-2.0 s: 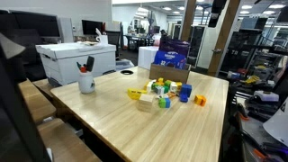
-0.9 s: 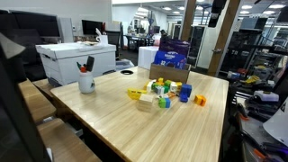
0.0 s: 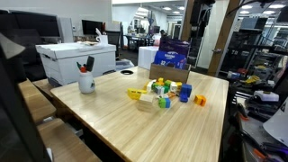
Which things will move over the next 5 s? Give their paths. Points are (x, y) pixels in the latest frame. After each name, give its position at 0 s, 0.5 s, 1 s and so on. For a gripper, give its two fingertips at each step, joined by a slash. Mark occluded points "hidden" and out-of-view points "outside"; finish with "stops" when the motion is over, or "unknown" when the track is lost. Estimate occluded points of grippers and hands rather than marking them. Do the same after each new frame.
gripper: (200, 37)/(193, 38) (192, 42)/(183, 43) (186, 46)/(176, 47) (186, 47)/(175, 47) (185, 47)/(175, 47) (185, 47)/(175, 47) (186, 47)/(175, 47) (182, 47)/(172, 47) (177, 49)/(167, 49) stops

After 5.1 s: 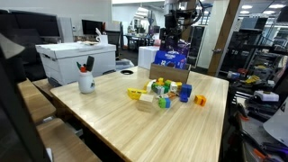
blue Oreo Cakesters box: (170, 65) (170, 65) (170, 65) (170, 65) (170, 65) (170, 66) (173, 71) (177, 73) (173, 72) (171, 73) (171, 73)
brown cardboard box: (170, 73) (170, 73) (170, 73) (170, 73) (170, 73) (170, 74) (173, 78) (177, 82) stops
purple Mini Eggs bag: (174, 57) (174, 57) (174, 57) (174, 57) (174, 57) (175, 58) (180, 60) stops
dark blue cube: (186, 90) (186, 90) (186, 90) (186, 90) (186, 90) (186, 91) (188, 100) (189, 106) stops
small blue brick: (184, 98) (184, 98) (184, 98) (184, 98) (184, 98) (184, 99) (183, 109) (181, 116) stops
green and blue brick stack: (164, 103) (164, 103) (164, 103) (164, 103) (164, 103) (164, 103) (164, 103) (164, 105) (160, 106) stops
yellow square brick: (179, 86) (179, 86) (179, 86) (179, 86) (179, 86) (179, 86) (181, 94) (180, 101) (177, 104) stops
white brick: (174, 87) (174, 87) (174, 87) (174, 87) (174, 87) (174, 88) (172, 91) (168, 95) (164, 96) stops
gripper: (176, 47)/(165, 48) (177, 49)/(166, 50) (172, 53)/(161, 54) (166, 52)/(155, 53) (165, 56)/(157, 57) (163, 61)/(160, 62) (165, 64)/(165, 64) (167, 63)/(167, 63) (173, 50)/(172, 50) (170, 34)/(169, 34) (166, 32)/(162, 32)

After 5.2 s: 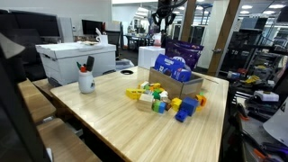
gripper: (165, 33)/(159, 33) (170, 32)/(158, 32) (171, 31)/(158, 31) (173, 34)/(160, 34) (175, 41)/(161, 42) (176, 50)/(162, 51) (178, 55)/(164, 57) (173, 58)/(159, 59) (173, 60)/(159, 60) (173, 59)/(160, 60) (174, 66)/(160, 68)

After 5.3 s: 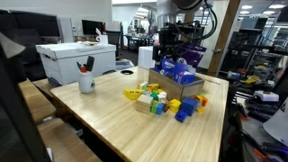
plain wooden cube: (144, 104) (144, 104) (144, 104) (144, 104) (144, 104) (143, 104) (143, 105) (141, 105) (138, 106) stops
green and blue brick stack: (157, 108) (156, 108) (156, 109) (156, 109) (156, 109) (156, 109) (155, 109) (153, 110) (150, 111) stops
gripper: (174, 68)/(160, 70) (172, 69)/(157, 70) (174, 69)/(159, 71) (176, 66)/(161, 68) (177, 64)/(163, 68) (179, 69)/(163, 71) (178, 72)/(162, 74) (178, 75)/(162, 77) (174, 76)/(165, 77) (170, 76)/(168, 76) (167, 70)/(165, 70)

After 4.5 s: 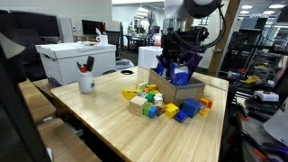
blue Oreo Cakesters box: (171, 78) (169, 73) (165, 66) (162, 58) (159, 47) (157, 44) (156, 51) (156, 60) (158, 69) (169, 84) (182, 90)
brown cardboard box: (176, 88) (175, 87) (171, 85) (170, 84) (170, 84) (170, 84) (170, 84) (170, 84) (170, 84) hidden (170, 84)
purple Mini Eggs bag: (183, 67) (184, 67) (180, 65) (177, 63) (176, 63) stops
gripper: (171, 76)/(168, 76) (168, 70)/(165, 70) (164, 60)/(162, 60) (162, 51)/(160, 51) (160, 41)/(158, 41) (158, 37)/(156, 37) (154, 43)/(152, 43) (152, 51)/(150, 51) (156, 61)/(154, 62) (168, 75)/(165, 76) (181, 82)/(179, 83)

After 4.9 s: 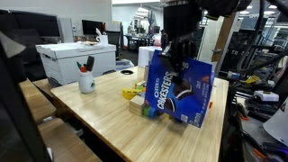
blue Oreo Cakesters box: (180, 89) (191, 97) (191, 104) (188, 107) (180, 109) (171, 109) (168, 106) stops
plain wooden cube: (138, 106) (138, 106) (138, 106) (138, 106) (136, 105) (130, 102) (126, 101) stops
green and blue brick stack: (150, 111) (150, 111) (150, 111) (150, 111) (148, 110) (142, 108) (138, 106) stops
gripper: (179, 81)/(177, 82) (190, 88)/(188, 90) (190, 95)/(188, 97) (188, 98)/(186, 100) (180, 101)/(178, 102) (170, 101)/(168, 102) (169, 97)/(163, 101) (173, 92)/(158, 99) (173, 74)/(154, 79) (167, 46)/(150, 47) (171, 34)/(156, 33)

